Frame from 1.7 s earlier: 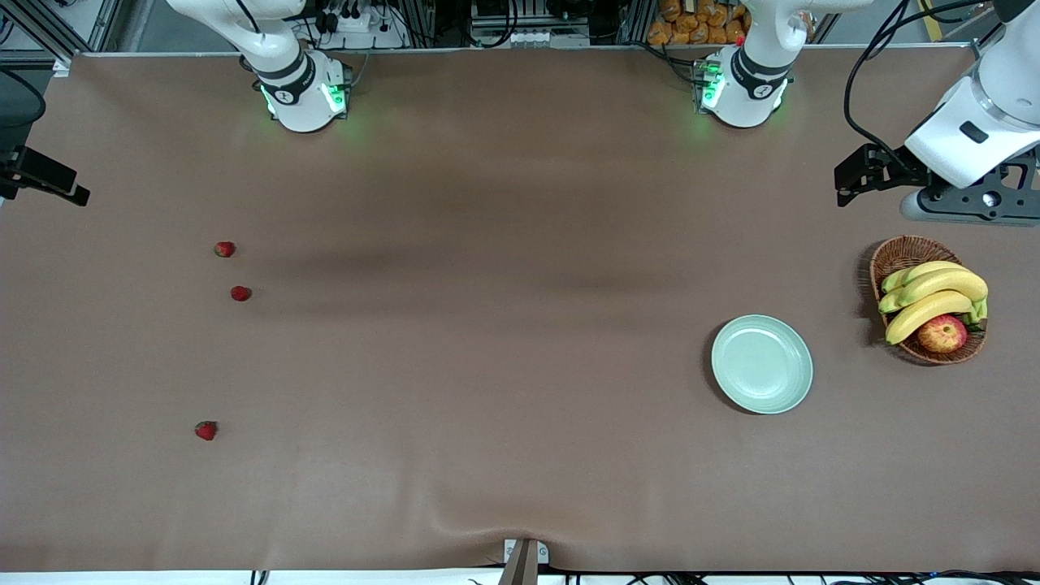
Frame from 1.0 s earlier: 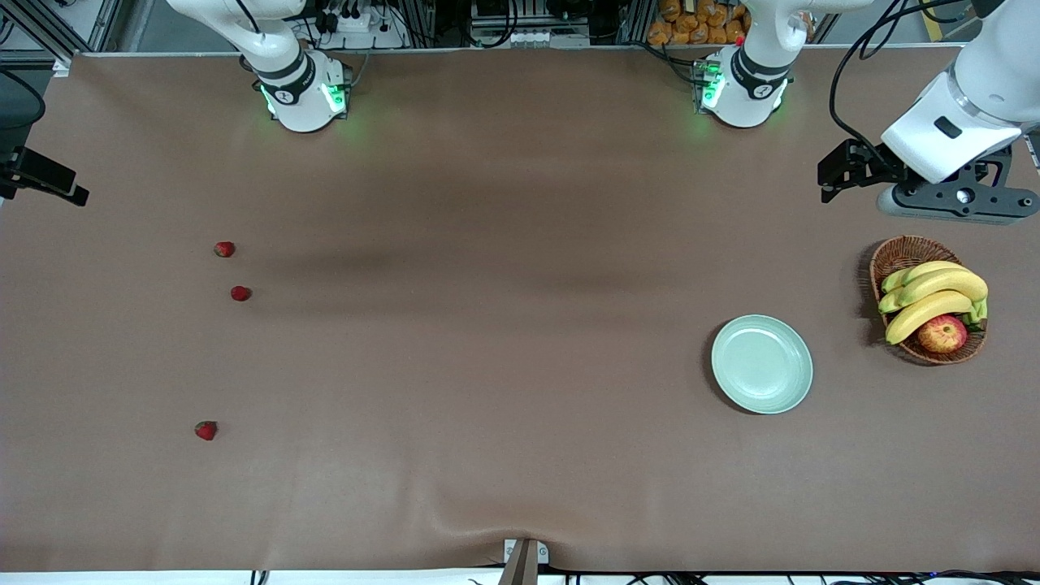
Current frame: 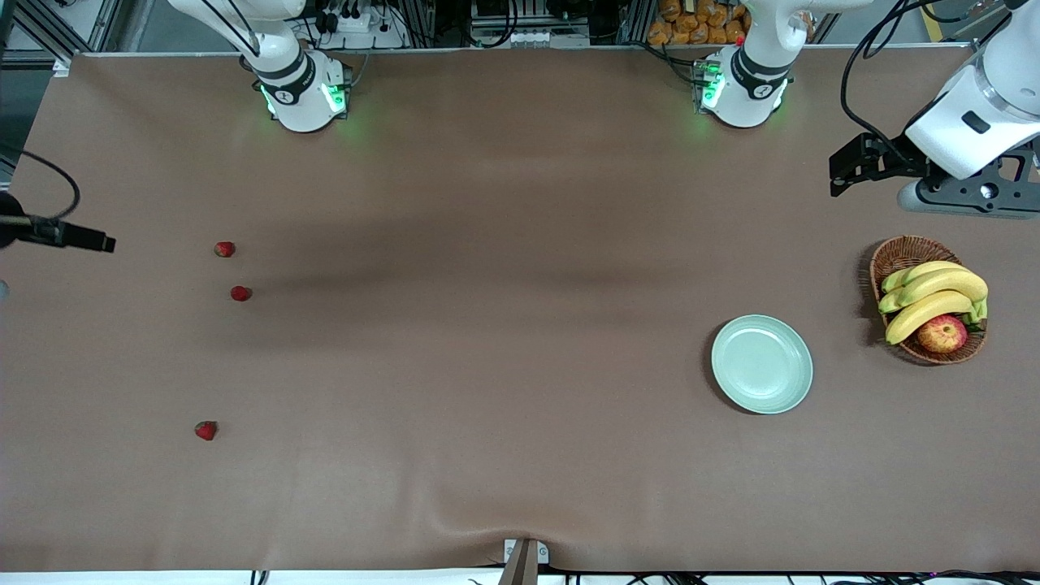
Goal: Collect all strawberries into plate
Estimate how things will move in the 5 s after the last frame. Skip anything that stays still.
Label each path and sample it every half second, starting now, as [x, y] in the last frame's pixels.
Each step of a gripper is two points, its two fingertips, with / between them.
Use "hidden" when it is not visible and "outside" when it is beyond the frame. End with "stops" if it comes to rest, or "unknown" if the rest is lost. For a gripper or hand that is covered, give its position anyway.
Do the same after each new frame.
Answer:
red strawberry: [206, 431] [206, 431] [206, 431] [206, 431] hidden [206, 431] hidden hidden [251, 409] hidden hidden
robot's left gripper: [834, 192]/[904, 197] [824, 195]/[892, 200] [823, 195]/[892, 201] [814, 208]/[881, 214] [809, 220]/[873, 225] [795, 241]/[857, 246] [784, 261]/[843, 266] [772, 276]/[829, 282] [749, 286]/[804, 290] [728, 295]/[781, 294] [710, 301]/[761, 295]
robot's right gripper: [55, 238]/[113, 247] [87, 296]/[140, 303] [119, 345]/[169, 348] [137, 397]/[183, 401] [161, 428]/[205, 432] [176, 432]/[211, 435] [196, 435]/[214, 437] [202, 429]/[217, 430] [239, 416]/[253, 421] [292, 410]/[305, 417] [351, 396]/[363, 405]

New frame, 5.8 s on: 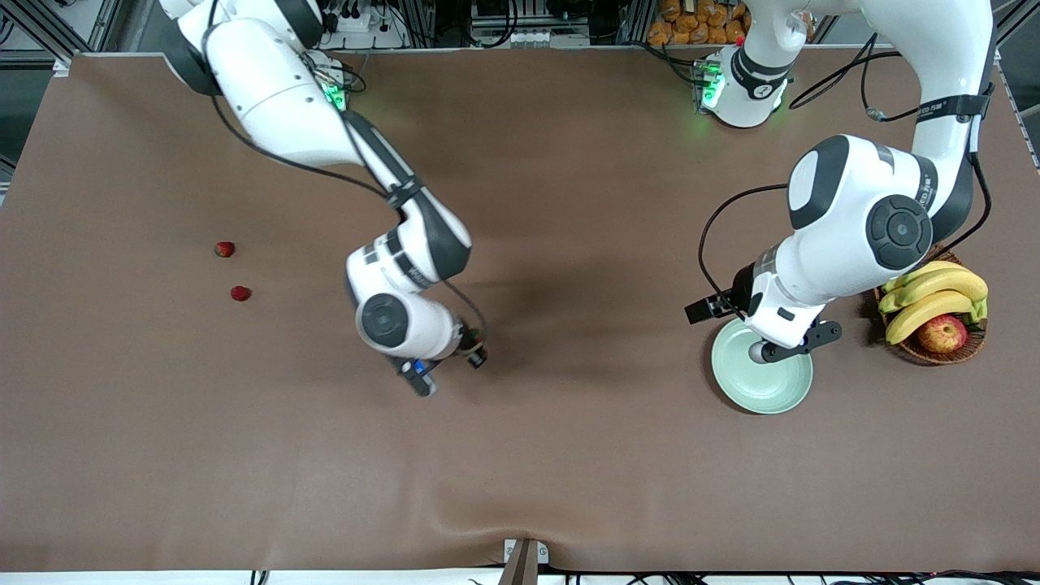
robot's left gripper: [691, 318]/[737, 303] [681, 326]/[724, 307] [676, 330]/[717, 309] [660, 337]/[700, 313] [608, 316]/[650, 298] [522, 263]/[566, 259] [484, 243]/[525, 246] [482, 253]/[522, 257] [488, 255]/[521, 258] [493, 256]/[519, 259] [500, 258]/[513, 259]
robot's right gripper: [468, 334]/[478, 345] [500, 297]/[509, 308] [514, 276]/[531, 297] [480, 289]/[505, 323] [376, 320]/[410, 352] [257, 328]/[299, 352] [162, 312]/[208, 328] [143, 298]/[191, 307] [162, 284]/[205, 289] [193, 280]/[233, 285] [217, 287]/[247, 292]

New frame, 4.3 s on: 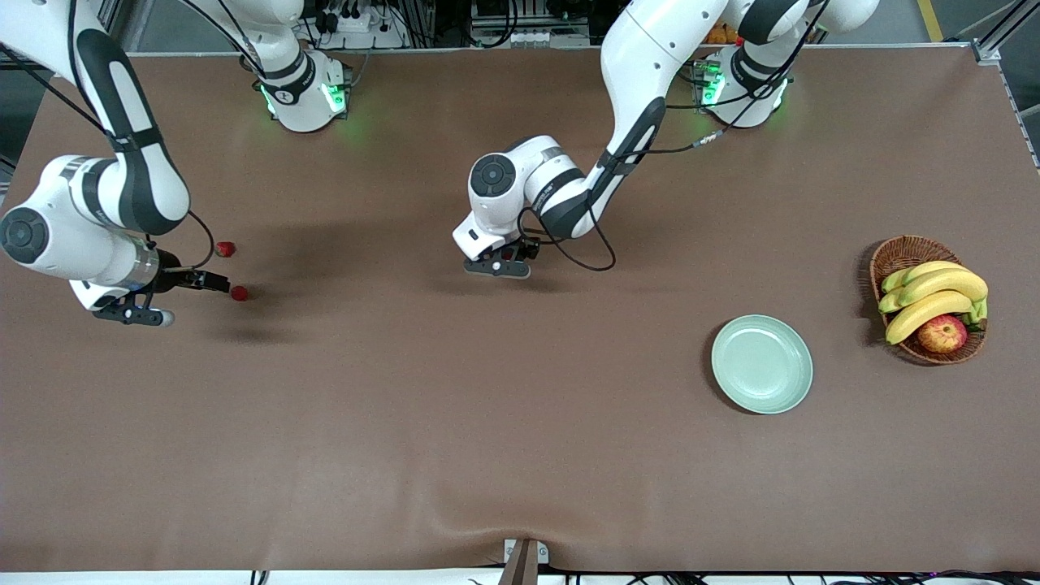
red strawberry: [241, 294] hidden hidden [214, 291] [200, 297] [270, 302] [359, 308] [449, 302] hidden hidden hidden
robot's left gripper: [492, 256]/[519, 259] [500, 258]/[513, 259] [521, 283]/[534, 283] [655, 354]/[670, 348] [740, 371]/[754, 364] [739, 369]/[765, 356] [725, 374]/[766, 355] [706, 375]/[749, 359] [705, 380]/[747, 363] [702, 381]/[744, 364] [692, 379]/[735, 364]
robot's right gripper: [184, 282]/[225, 287] [208, 283]/[242, 288] [231, 295]/[248, 297] [212, 294]/[225, 296] [192, 301]/[207, 304] [258, 304]/[272, 309] [349, 308]/[362, 317] [442, 300]/[453, 310] [494, 293]/[504, 304] [512, 291]/[522, 301] [509, 280]/[531, 303]

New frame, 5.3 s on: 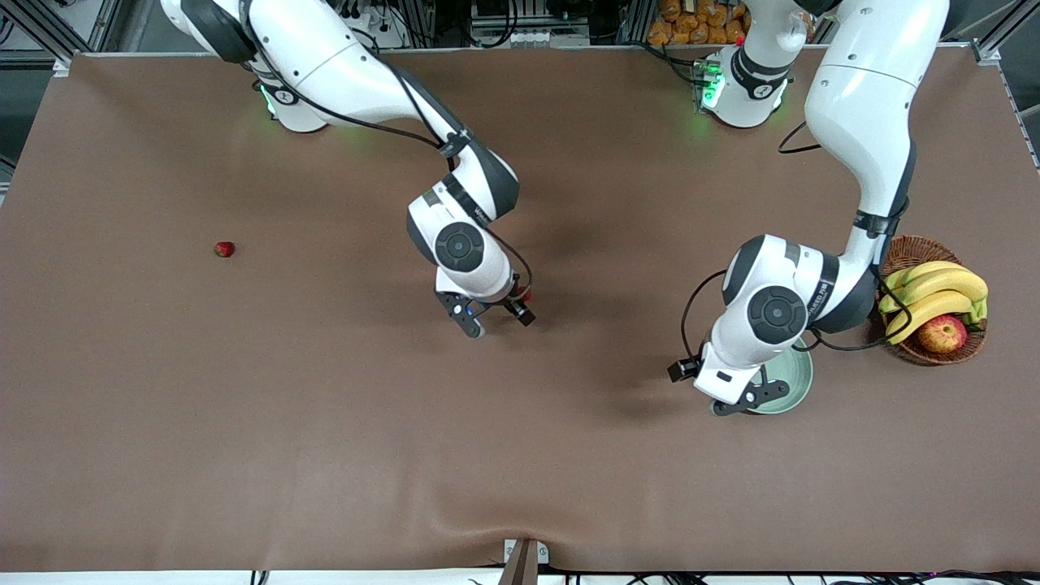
robot's left gripper: [680, 376]/[723, 362] [620, 354]/[664, 345] [529, 305]/[571, 298] [506, 282]/[546, 278] [508, 287]/[538, 284] [504, 293]/[534, 290] [512, 294]/[526, 293] [524, 315]/[538, 312] [669, 385]/[681, 375] [762, 387]/[771, 375] [769, 385]/[784, 365]
robot's right gripper: [496, 283]/[523, 314] [420, 317]/[449, 351] [322, 326]/[359, 353] [238, 316]/[283, 331] [183, 295]/[228, 301] [172, 268]/[215, 273] [176, 257]/[215, 260] [201, 251]/[232, 254] [203, 248]/[223, 249] [212, 248]/[225, 249] [196, 260]/[209, 261]

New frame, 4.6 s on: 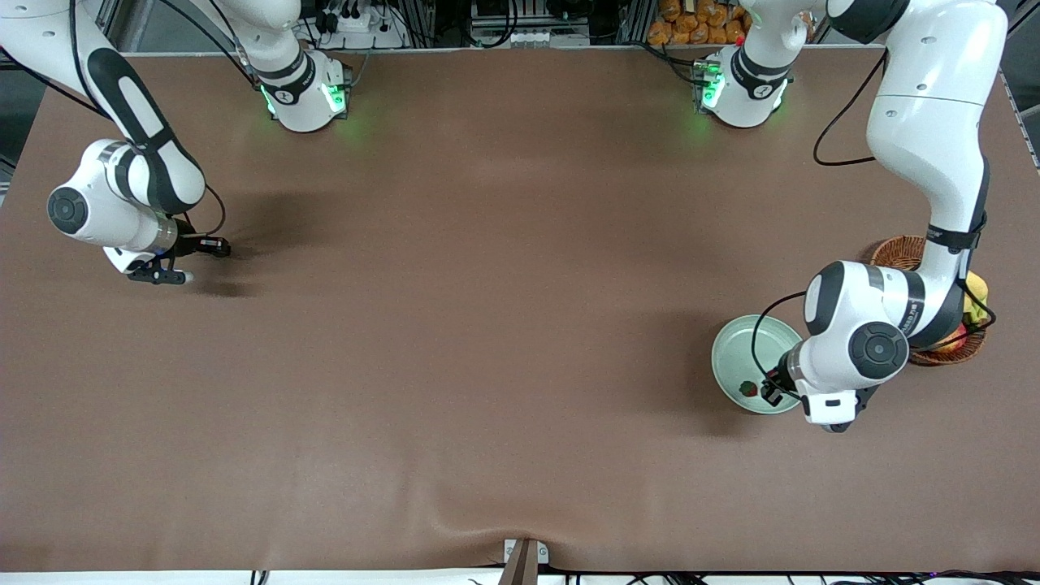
red strawberry: hidden hidden hidden [319, 297] [414, 305] hidden hidden hidden hidden [538, 302] [538, 302]
robot's left gripper: [769, 385]/[778, 373] [766, 389]/[786, 363] [747, 388]/[781, 357] [709, 361]/[749, 335] [748, 365]/[791, 344] [745, 361]/[787, 341] [743, 360]/[786, 340] [732, 358]/[775, 340] [713, 358]/[757, 341] [644, 351]/[687, 342] [582, 330]/[626, 326]
robot's right gripper: [212, 249]/[225, 249] [192, 267]/[205, 268] [222, 291]/[236, 293] [305, 299]/[318, 305] [410, 305]/[421, 314] [476, 300]/[485, 310] [517, 294]/[525, 304] [535, 295]/[543, 306] [529, 292]/[549, 316] [507, 299]/[531, 333] [439, 327]/[468, 360]

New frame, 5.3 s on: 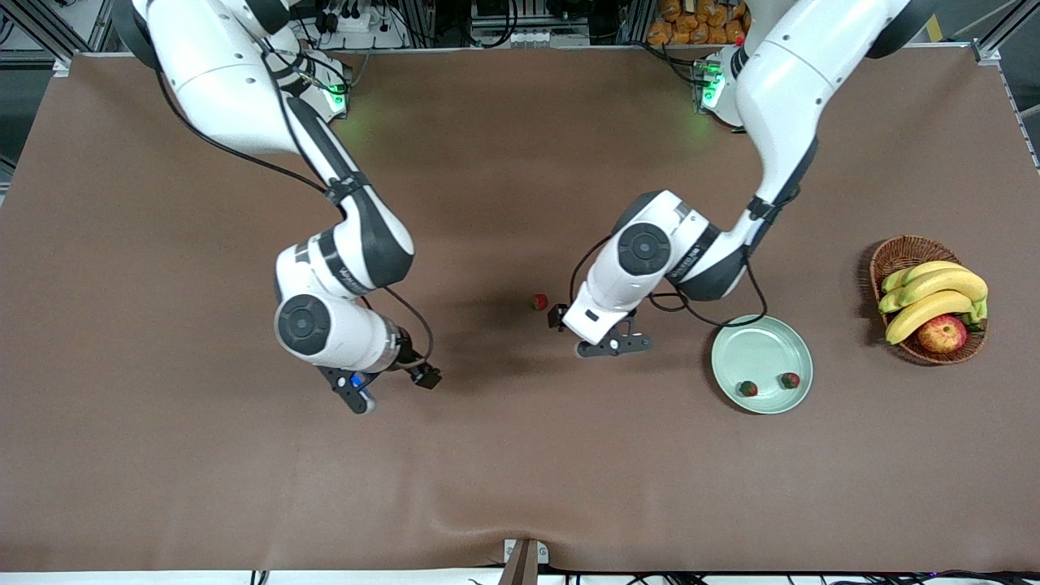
robot's left gripper: [560, 327]/[603, 323] [519, 308]/[563, 307] [508, 306]/[550, 308] [511, 305]/[552, 309] [518, 302]/[558, 306] [523, 303]/[552, 306] [530, 303]/[545, 304] [548, 319]/[564, 318] [629, 348]/[646, 342] [700, 363]/[717, 357] [730, 369]/[747, 363]
robot's right gripper: [403, 340]/[434, 372] [349, 345]/[384, 374] [302, 344]/[341, 368] [217, 331]/[264, 347] [135, 286]/[192, 294] [107, 226]/[166, 234] [92, 212]/[151, 221] [93, 214]/[153, 223] [91, 214]/[150, 224] [84, 213]/[142, 223] [81, 213]/[140, 223]

